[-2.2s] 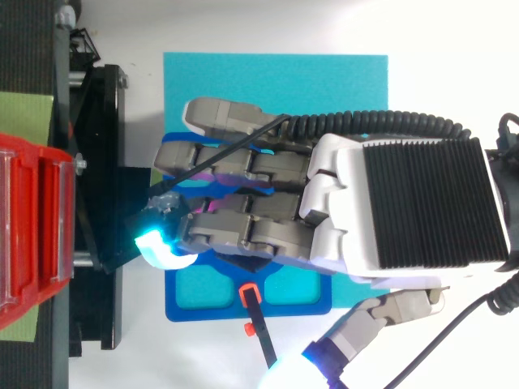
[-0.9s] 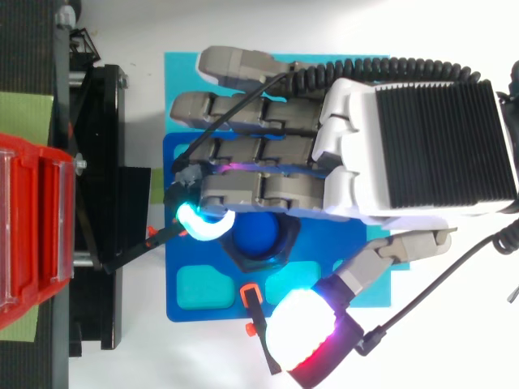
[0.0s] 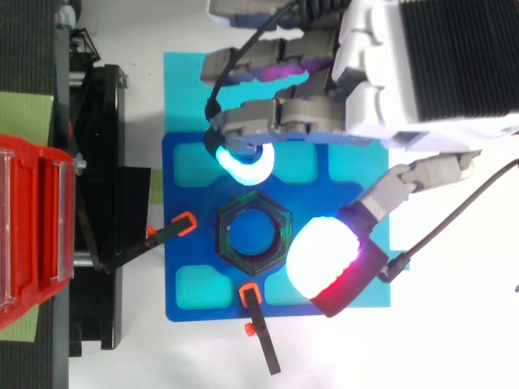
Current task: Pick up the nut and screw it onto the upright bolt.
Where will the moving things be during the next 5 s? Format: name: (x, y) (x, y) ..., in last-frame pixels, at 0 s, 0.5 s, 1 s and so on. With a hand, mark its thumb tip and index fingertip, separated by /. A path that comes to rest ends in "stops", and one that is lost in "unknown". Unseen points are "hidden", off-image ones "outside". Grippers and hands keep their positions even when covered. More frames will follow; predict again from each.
five-fingered robot hand: (313, 263)/(246, 169) (298, 296)/(219, 186) (283, 330)/(193, 203) (271, 358)/(173, 219) (269, 364)/(180, 227) (263, 359)/(190, 229) (262, 346)/(201, 233) (271, 294)/(223, 196) (283, 251)/(248, 161) (287, 245)/(233, 142) (278, 290)/(176, 164)

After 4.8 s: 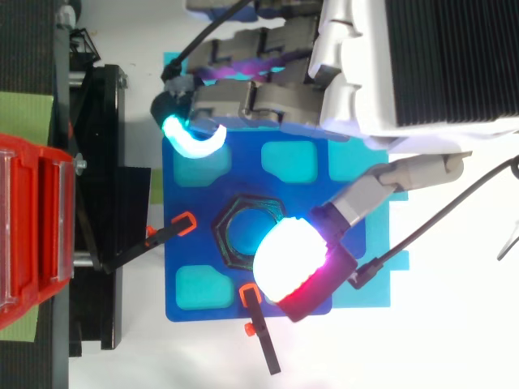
five-fingered robot hand: (282, 264)/(194, 142) (272, 330)/(149, 198) (276, 361)/(164, 236) (283, 356)/(183, 241) (290, 325)/(204, 216) (298, 293)/(235, 189) (298, 297)/(239, 189) (291, 327)/(220, 206) (284, 357)/(202, 223) (272, 364)/(184, 232) (265, 363)/(175, 236)

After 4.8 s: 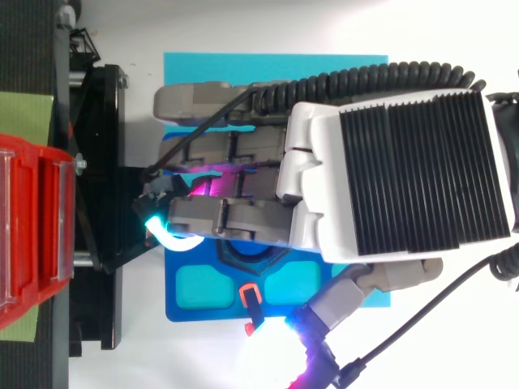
five-fingered robot hand: (265, 365)/(174, 236) (264, 361)/(176, 237) (267, 347)/(185, 230) (279, 318)/(204, 210) (293, 279)/(229, 180) (304, 249)/(238, 144) (292, 287)/(206, 163) (276, 342)/(188, 218) (274, 356)/(191, 235) (279, 333)/(208, 221) (288, 296)/(232, 197)

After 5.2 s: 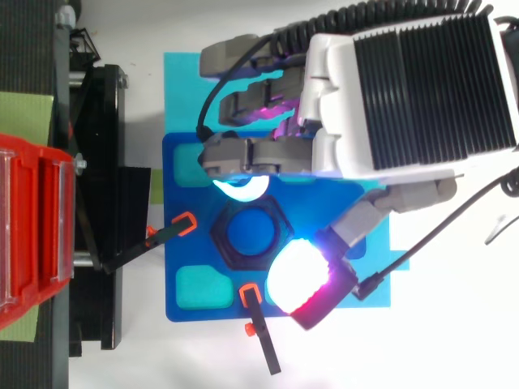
five-fingered robot hand: (291, 281)/(242, 187) (309, 233)/(273, 142) (300, 266)/(216, 145) (283, 322)/(192, 201) (275, 353)/(185, 235) (277, 344)/(196, 231) (280, 322)/(212, 219) (287, 288)/(234, 196) (297, 254)/(254, 166) (290, 269)/(219, 156) (272, 326)/(180, 203)

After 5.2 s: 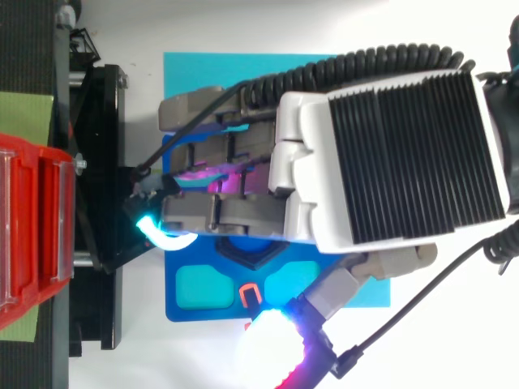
five-fingered robot hand: (264, 357)/(166, 235) (260, 360)/(162, 243) (263, 339)/(177, 225) (267, 318)/(197, 210) (273, 296)/(219, 196) (278, 288)/(226, 186) (272, 307)/(189, 182) (256, 353)/(160, 231) (252, 365)/(158, 249) (254, 357)/(166, 243) (261, 333)/(179, 221)

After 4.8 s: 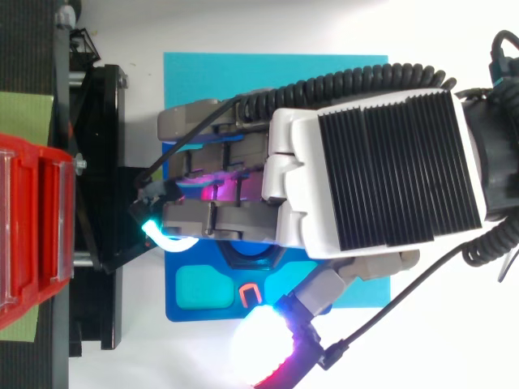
five-fingered robot hand: (255, 351)/(170, 237) (269, 306)/(193, 197) (283, 261)/(216, 158) (285, 254)/(214, 155) (271, 303)/(174, 207) (259, 345)/(141, 252) (269, 331)/(167, 243) (277, 321)/(190, 235) (282, 301)/(207, 216) (287, 273)/(223, 189) (297, 246)/(251, 160)

